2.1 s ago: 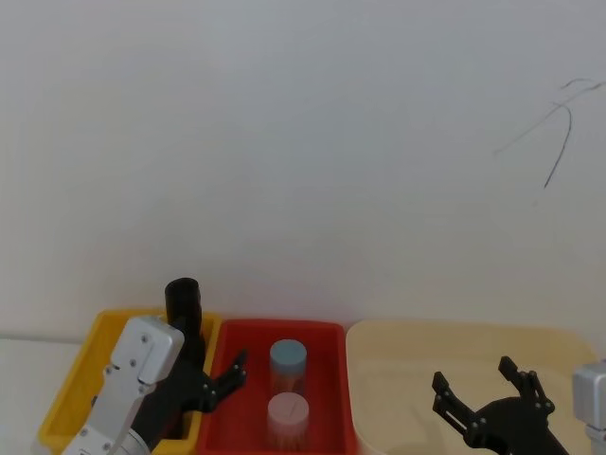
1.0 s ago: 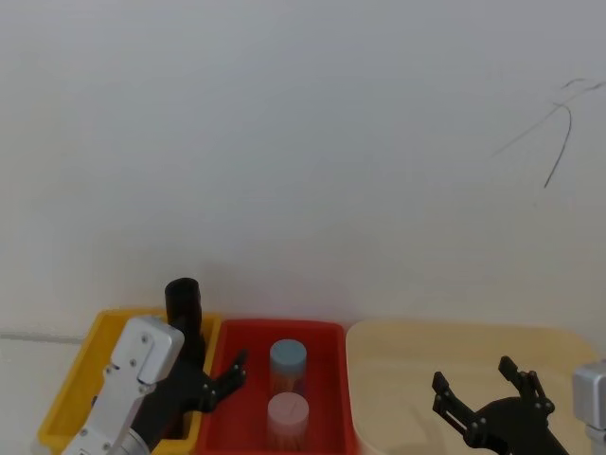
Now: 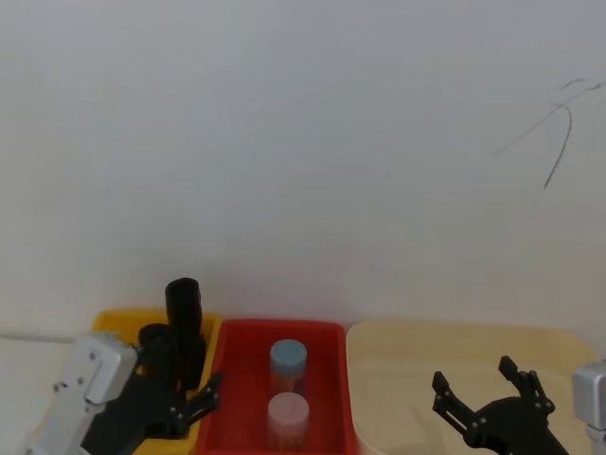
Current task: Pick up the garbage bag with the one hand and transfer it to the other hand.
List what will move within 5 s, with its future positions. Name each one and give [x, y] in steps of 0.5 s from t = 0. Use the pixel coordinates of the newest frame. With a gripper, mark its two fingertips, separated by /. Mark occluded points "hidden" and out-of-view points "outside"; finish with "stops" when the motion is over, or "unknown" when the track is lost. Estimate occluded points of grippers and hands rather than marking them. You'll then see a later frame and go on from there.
black garbage bag roll: [163, 383] [163, 383] [163, 383] [163, 383] [163, 383] [163, 383] [161, 382] [159, 381] [158, 374] [165, 345] [190, 302]
robot's left gripper: [160, 342]/[217, 377] [139, 347]/[195, 380] [135, 339]/[190, 368] [131, 337]/[185, 364] [132, 335]/[186, 361] [127, 331]/[181, 356] [130, 331]/[183, 356] [140, 335]/[175, 351] [144, 336]/[172, 349] [152, 300]/[175, 312] [165, 244]/[186, 256]
robot's right gripper: [436, 376]/[499, 359] [436, 376]/[499, 359] [436, 376]/[499, 359] [436, 376]/[499, 359] [436, 376]/[499, 359] [436, 376]/[499, 359] [436, 376]/[499, 359] [436, 376]/[499, 359] [435, 376]/[499, 359] [424, 386]/[485, 359] [404, 415]/[460, 370]

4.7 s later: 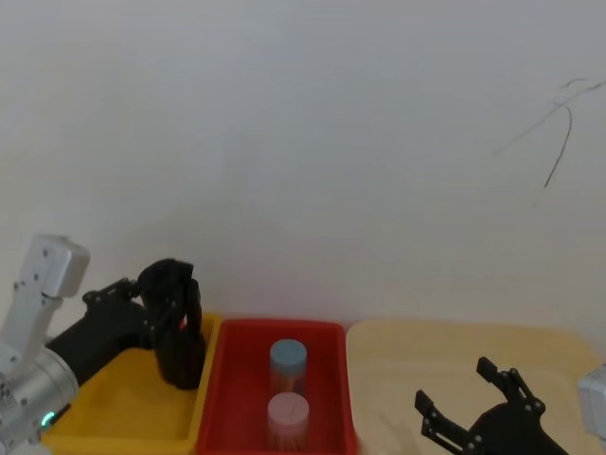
black garbage bag roll: [173, 320] [200, 289] [232, 278] [268, 297] [299, 317] [323, 330] [335, 337] [337, 344] [338, 346] [353, 337] [379, 321]
robot's left gripper: [156, 273]/[178, 285] [176, 228]/[196, 241] [212, 225]/[230, 239] [250, 243]/[266, 258] [281, 260]/[295, 276] [303, 268]/[318, 283] [315, 274]/[329, 289] [316, 283]/[331, 298] [316, 287]/[331, 302] [316, 286]/[334, 305] [306, 278]/[340, 314]
robot's right gripper: [417, 395]/[477, 362] [394, 432]/[447, 378] outside/[409, 396] outside/[399, 389] [351, 441]/[399, 376] [338, 425]/[386, 363] [322, 412]/[371, 355] [313, 398]/[361, 345] [315, 383]/[346, 350] [316, 379]/[343, 350] [333, 359]/[362, 333]

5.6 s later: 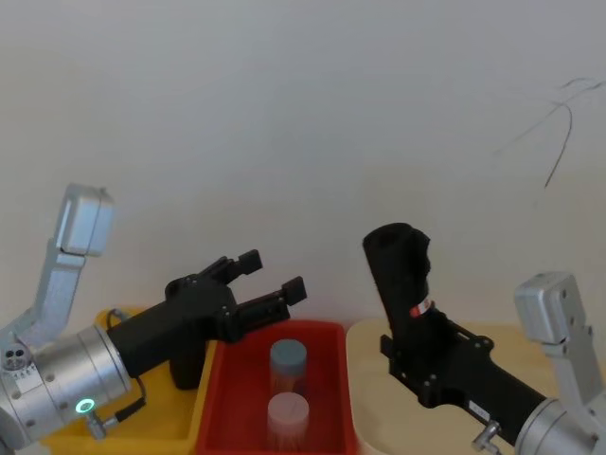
black garbage bag roll: [409, 301] [451, 312] [466, 320] [456, 386] [416, 397] [406, 395] stops
robot's left gripper: [258, 257]/[301, 286] [217, 253]/[267, 276] [176, 269]/[232, 286] [155, 291]/[213, 307] [149, 298]/[207, 314] stops
robot's right gripper: [384, 339]/[415, 320] [430, 344]/[461, 329] [448, 351]/[478, 338] [442, 355]/[475, 340] [431, 362]/[482, 337] [423, 367]/[474, 340] [389, 387]/[437, 352] [370, 390]/[415, 353] [344, 397]/[385, 356] [312, 407]/[350, 362] [284, 415]/[320, 368]

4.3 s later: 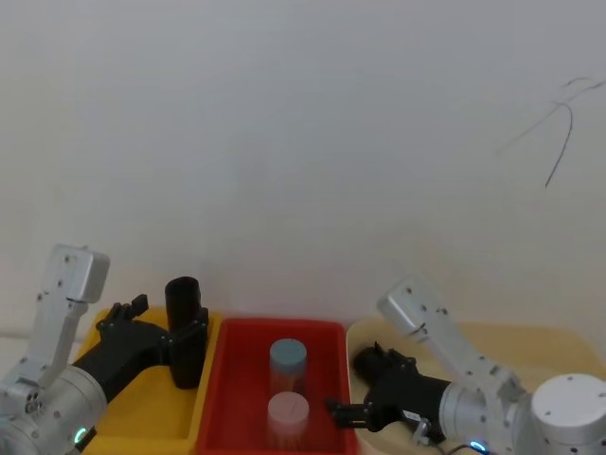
pink-lidded toothpick jar: [288, 423] [288, 423] [288, 423] [288, 423] [288, 423] [288, 423] [288, 423] [288, 423] [288, 422] [290, 419] [307, 397]
robot's right gripper: [323, 404]/[363, 360] [295, 412]/[331, 365] [273, 417]/[309, 370] [259, 422]/[294, 374] [250, 422]/[284, 375] [254, 420]/[287, 374] [267, 420]/[299, 376] [266, 429]/[297, 384] [267, 430]/[297, 386] [271, 422]/[292, 392] [274, 410]/[296, 382]

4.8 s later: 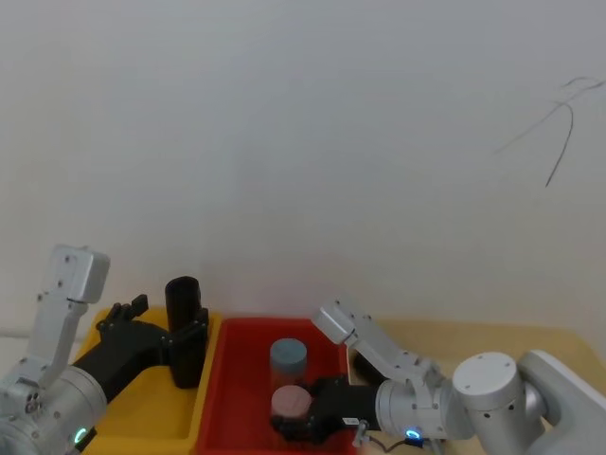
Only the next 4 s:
pink-lidded toothpick jar: [291, 417] [332, 366] [372, 315] [437, 317] [494, 342] [496, 395] [500, 405] stops
robot's left gripper: [147, 300]/[205, 316] [146, 300]/[205, 316] [147, 300]/[205, 316] [147, 300]/[205, 316] [147, 300]/[205, 316] [147, 300]/[205, 316] [151, 299]/[208, 316] [185, 301]/[239, 323] [204, 305]/[256, 330]
robot's right gripper: [272, 420]/[292, 391] [292, 374]/[316, 348] [355, 301]/[384, 282] [430, 285]/[463, 270] [482, 326]/[516, 313] [488, 349]/[535, 330] [481, 338]/[533, 317] [454, 320]/[508, 298] [415, 336]/[468, 308]

